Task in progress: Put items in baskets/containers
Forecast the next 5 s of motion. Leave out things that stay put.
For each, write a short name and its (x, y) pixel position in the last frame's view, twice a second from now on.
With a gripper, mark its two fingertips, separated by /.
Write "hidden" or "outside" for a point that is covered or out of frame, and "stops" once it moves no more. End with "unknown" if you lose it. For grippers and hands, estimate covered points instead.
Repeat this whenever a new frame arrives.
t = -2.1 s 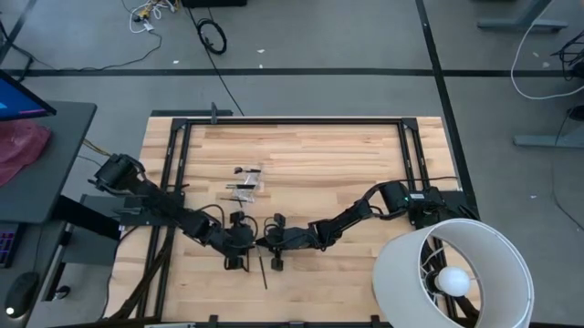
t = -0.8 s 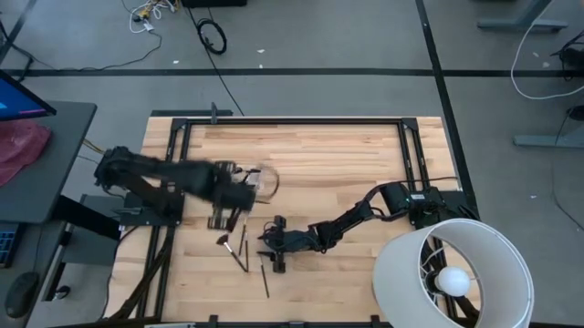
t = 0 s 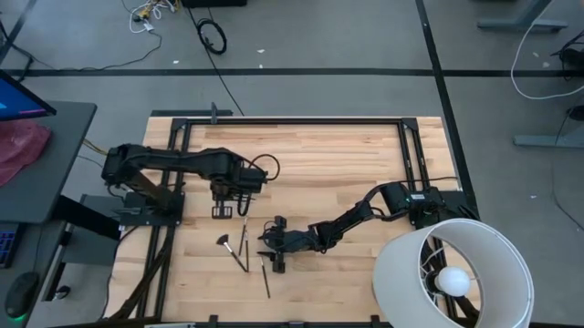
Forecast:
fan makeup brush: (232, 252) (232, 252) (232, 252) (232, 252) (232, 252) (232, 252) (232, 252) (233, 252) (237, 251) (243, 247) (241, 240)
thin black makeup brush: (243, 236) (243, 236) (243, 236) (243, 236) (243, 236) (243, 236) (243, 236) (243, 235) (244, 234) (278, 219) (300, 204)
thin black makeup brush: (247, 251) (247, 251) (247, 251) (247, 251) (247, 251) (247, 251) (247, 251) (249, 251) (253, 249) (313, 227) (369, 217)
thin black makeup brush: (266, 277) (266, 277) (266, 279) (266, 280) (267, 280) (267, 280) (267, 280) (267, 280) (267, 280) (286, 289) (299, 301)
robot's left gripper: (224, 193)/(224, 194) (220, 195)/(220, 195) (215, 196)/(215, 197) (209, 196)/(210, 197) (217, 188)/(217, 193) (220, 197)/(221, 205) (239, 238)/(237, 246) (229, 241)/(228, 248) (228, 243)/(227, 247) (233, 248)/(233, 249) (238, 244)/(238, 245)
robot's right gripper: (257, 253)/(258, 239) (256, 253)/(258, 240) (258, 257)/(259, 244) (257, 255)/(257, 241) (255, 250)/(256, 236) (255, 261)/(255, 247) (257, 270)/(256, 256) (256, 268)/(255, 254) (254, 263)/(254, 249) (254, 250)/(254, 237) (254, 251)/(254, 239)

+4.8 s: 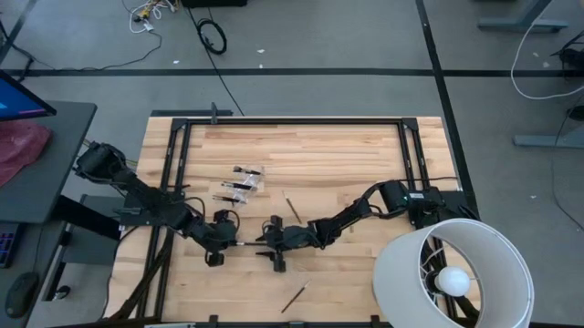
fan makeup brush: (245, 243) (235, 235) hidden hidden hidden hidden hidden hidden hidden hidden hidden
thin black makeup brush: (292, 208) (313, 198) (330, 190) (345, 185) (358, 180) (368, 176) (375, 164) (387, 168) (396, 170) stops
thin black makeup brush: (349, 216) (398, 218) (392, 217) (380, 219) (374, 220) stops
thin black makeup brush: (296, 297) (303, 306) stops
robot's left gripper: (236, 243)/(236, 244) (225, 234)/(225, 234) (225, 183)/(224, 184) (225, 178)/(225, 179) (229, 172)/(227, 181) (236, 159)/(237, 170) (247, 159)/(248, 170) stops
robot's right gripper: (255, 253)/(254, 241) (255, 248)/(256, 235) (255, 248)/(256, 235) (256, 249)/(257, 237) (266, 238)/(268, 226) (319, 188)/(327, 178) (366, 174)/(377, 168) (373, 168)/(383, 165) (381, 157)/(392, 153) (394, 162)/(405, 160) (394, 162)/(405, 159)

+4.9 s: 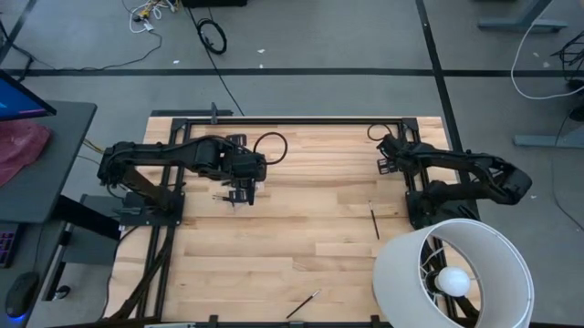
thin black makeup brush: (401, 170) (401, 170) (401, 170) (401, 170) (400, 170) (395, 172) (389, 174) (379, 175) (354, 183) (339, 192) (335, 197)
robot's left gripper: (250, 163)/(250, 174) (250, 163)/(250, 174) (250, 165)/(251, 176) (250, 170)/(251, 181) (249, 172)/(250, 183) (249, 172)/(250, 183) (249, 173)/(250, 184) (231, 186)/(235, 197) (219, 209)/(224, 218) (224, 212)/(230, 220) (227, 213)/(233, 221)
robot's right gripper: (394, 162)/(405, 160) (386, 161)/(397, 158) (392, 164)/(403, 161) (392, 163)/(403, 162) (387, 165)/(397, 163) (379, 166)/(387, 163) (381, 165)/(381, 165) (371, 164)/(371, 164) (337, 161)/(337, 161) (338, 180)/(341, 177) (325, 198)/(330, 190)

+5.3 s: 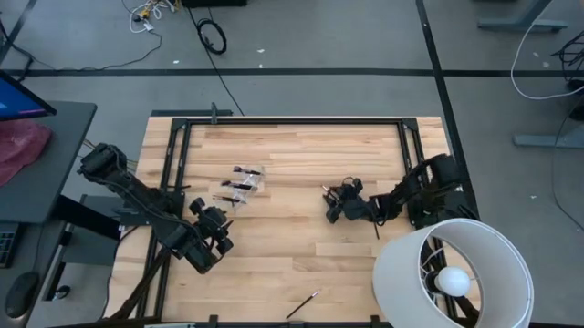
thin black makeup brush: (336, 198) (329, 200) (314, 208) (301, 213) (293, 216) (288, 216) (282, 216) hidden hidden hidden hidden
robot's left gripper: (228, 213)/(233, 221) (230, 212)/(236, 220) (266, 219)/(268, 229) (275, 211)/(276, 220) (280, 212)/(280, 221) (281, 214)/(281, 216) (272, 216)/(272, 216) (234, 187)/(234, 188) (215, 179)/(215, 181) (214, 181)/(214, 182) (218, 186)/(218, 187)
robot's right gripper: (325, 198)/(332, 191) (323, 198)/(324, 198) (304, 207)/(304, 206) (283, 214)/(284, 214) (283, 215)/(283, 214) (282, 216)/(282, 216) (284, 220)/(285, 213) stops

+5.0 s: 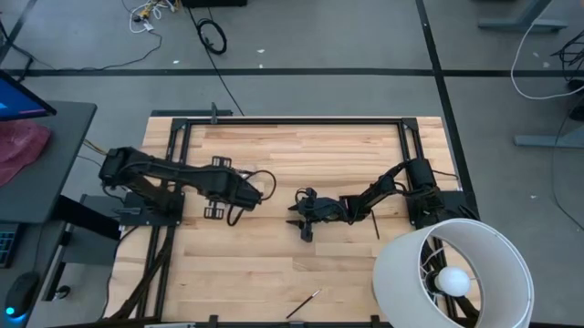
thin black makeup brush: (303, 304) (303, 304) (303, 304) (303, 304) (303, 304) (303, 304) (301, 304) (292, 291) (284, 265) (278, 251) (275, 250)
robot's left gripper: (218, 186)/(218, 187) (222, 197)/(222, 198) (220, 202)/(220, 203) (224, 195)/(223, 201) (224, 197)/(224, 205) (233, 199)/(234, 207) (242, 203)/(242, 210) (247, 206)/(248, 213) (274, 238)/(275, 244) (281, 244)/(282, 252) (281, 240)/(282, 252)
robot's right gripper: (286, 222)/(287, 210) (286, 223)/(287, 211) (286, 223)/(287, 211) (286, 223)/(287, 212) (300, 270)/(292, 257) (312, 298)/(304, 284) (312, 299)/(305, 287) (304, 281)/(303, 280) (293, 257)/(293, 257) (289, 247)/(289, 247) (283, 248)/(283, 248)

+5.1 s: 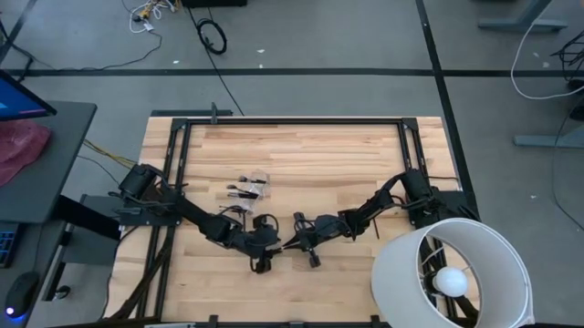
thin black makeup brush: (275, 250) (275, 249) (271, 246) (252, 236) (245, 219) (238, 202) stops
robot's left gripper: (281, 241)/(282, 252) (281, 247)/(281, 248) (280, 247)/(280, 248) (263, 234)/(263, 235) (250, 199)/(251, 200) (247, 194)/(248, 195) (246, 193)/(247, 194) (249, 191)/(252, 194) (242, 186)/(251, 195) (240, 184)/(249, 192) (248, 191)/(256, 201)
robot's right gripper: (283, 248)/(283, 248) (283, 248)/(283, 247) (282, 245)/(281, 241) (282, 246)/(281, 232) (270, 210)/(270, 197) (245, 197)/(245, 188) (245, 195)/(245, 188) (245, 193)/(245, 191) (250, 177)/(250, 176) (263, 163)/(263, 162) (262, 169)/(263, 167)

